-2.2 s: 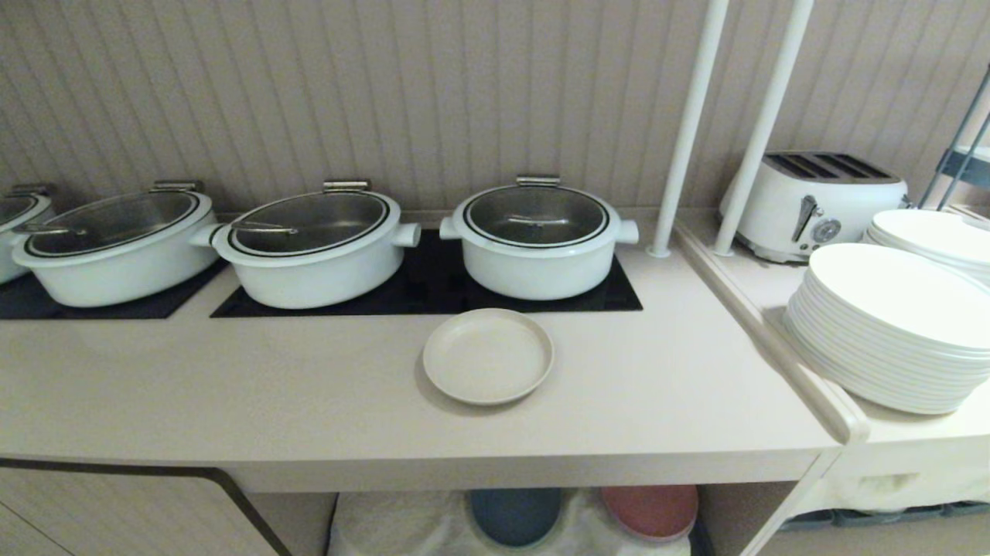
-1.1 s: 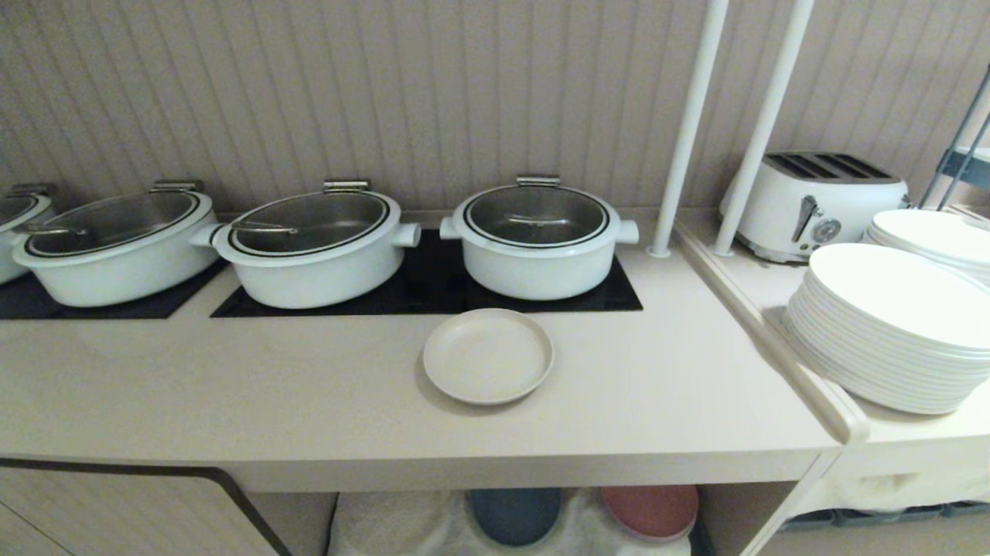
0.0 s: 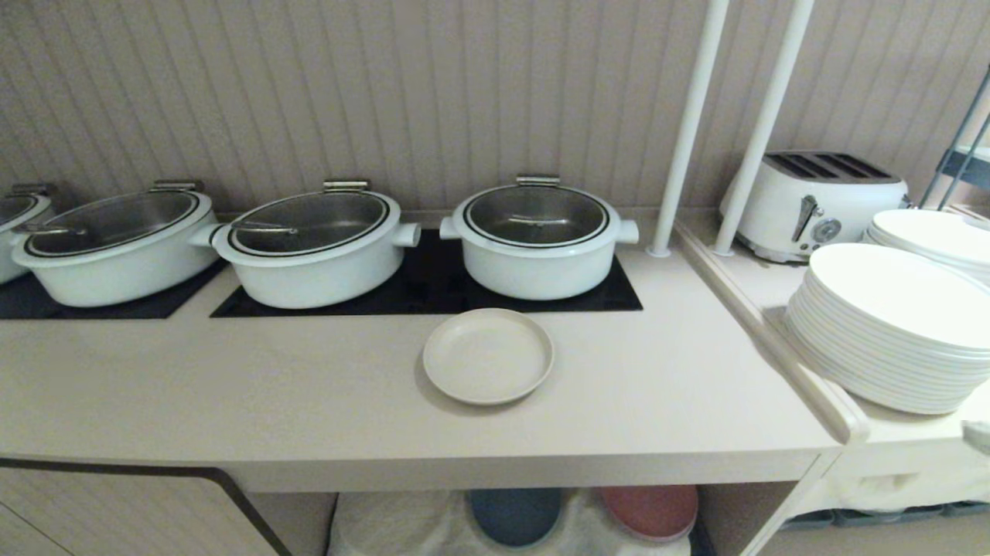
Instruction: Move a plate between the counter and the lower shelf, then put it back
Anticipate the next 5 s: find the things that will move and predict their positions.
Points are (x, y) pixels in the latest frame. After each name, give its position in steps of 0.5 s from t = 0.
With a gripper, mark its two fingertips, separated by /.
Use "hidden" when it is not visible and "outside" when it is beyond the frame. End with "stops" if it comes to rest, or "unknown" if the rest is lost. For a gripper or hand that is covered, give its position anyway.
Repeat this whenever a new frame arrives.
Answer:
robot's right gripper: (960, 436)/(963, 436) (773, 368)/(776, 368) (620, 358)/(623, 357) (558, 357)/(561, 357) (538, 385)/(541, 385) (528, 388)/(549, 382) (523, 383)/(572, 370) (533, 377)/(595, 363) (513, 379)/(578, 372) (521, 383)/(586, 377) (527, 379)/(592, 373)

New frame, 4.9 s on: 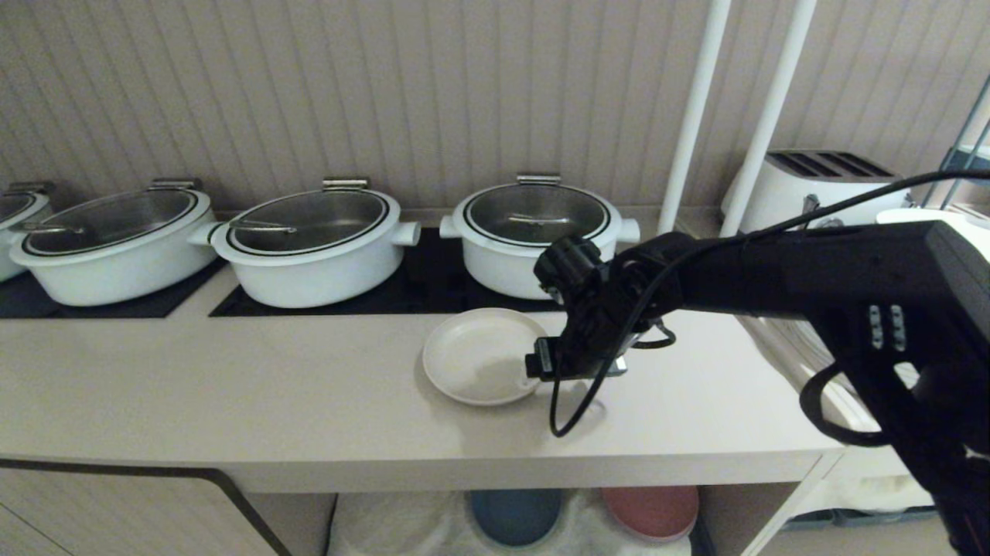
robot's right gripper: (527, 380)/(592, 374) (527, 383)/(591, 375) (525, 384)/(588, 377) (522, 392)/(585, 386) (523, 400)/(587, 396) (524, 405)/(589, 400) (531, 411)/(596, 405) (525, 406)/(589, 399) (526, 407)/(589, 400) (525, 410)/(587, 403) (539, 408)/(575, 404)

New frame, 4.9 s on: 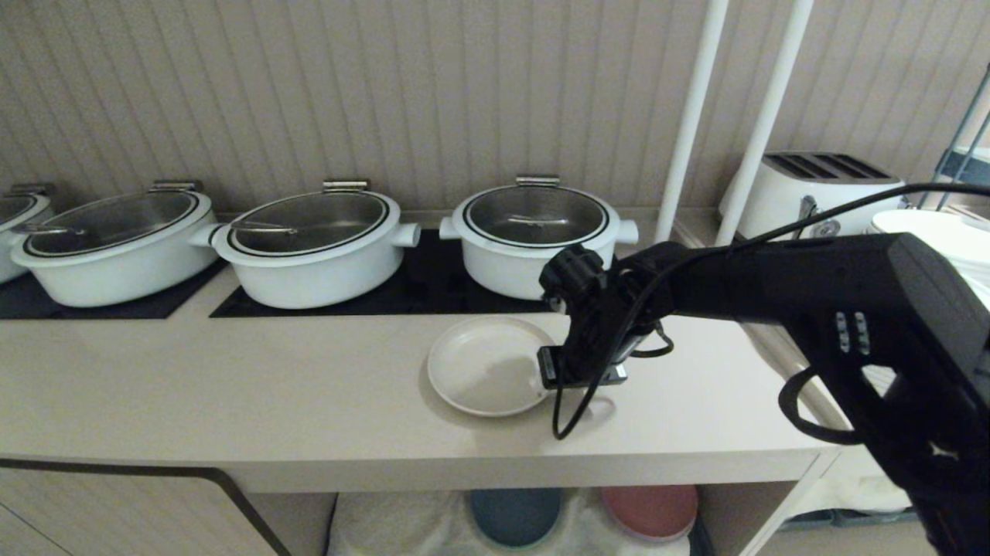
beige plate: (493, 366) (490, 385) (490, 392) (505, 401) (524, 409) (538, 412) (559, 408) (580, 414) (624, 441) (691, 470) (739, 508)
robot's right gripper: (537, 408)/(577, 404) (552, 404)/(562, 403) (555, 402)/(564, 401) (572, 397)/(581, 397) (594, 387)/(598, 387) (609, 386)/(613, 385) (630, 387)/(634, 387) (655, 393)/(659, 394) (703, 419)/(708, 420) (782, 457)/(787, 458) (845, 508)/(851, 510)

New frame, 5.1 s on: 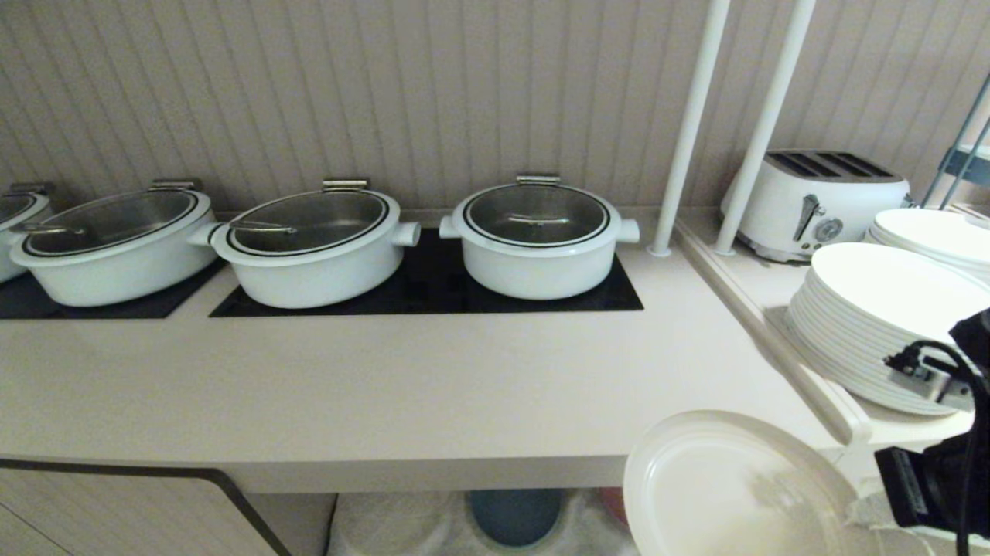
beige plate: (746, 513) (774, 544) (777, 551) (761, 554) hidden hidden hidden hidden hidden hidden hidden
robot's right gripper: (853, 518)/(859, 519) outside outside outside outside outside outside outside outside outside outside

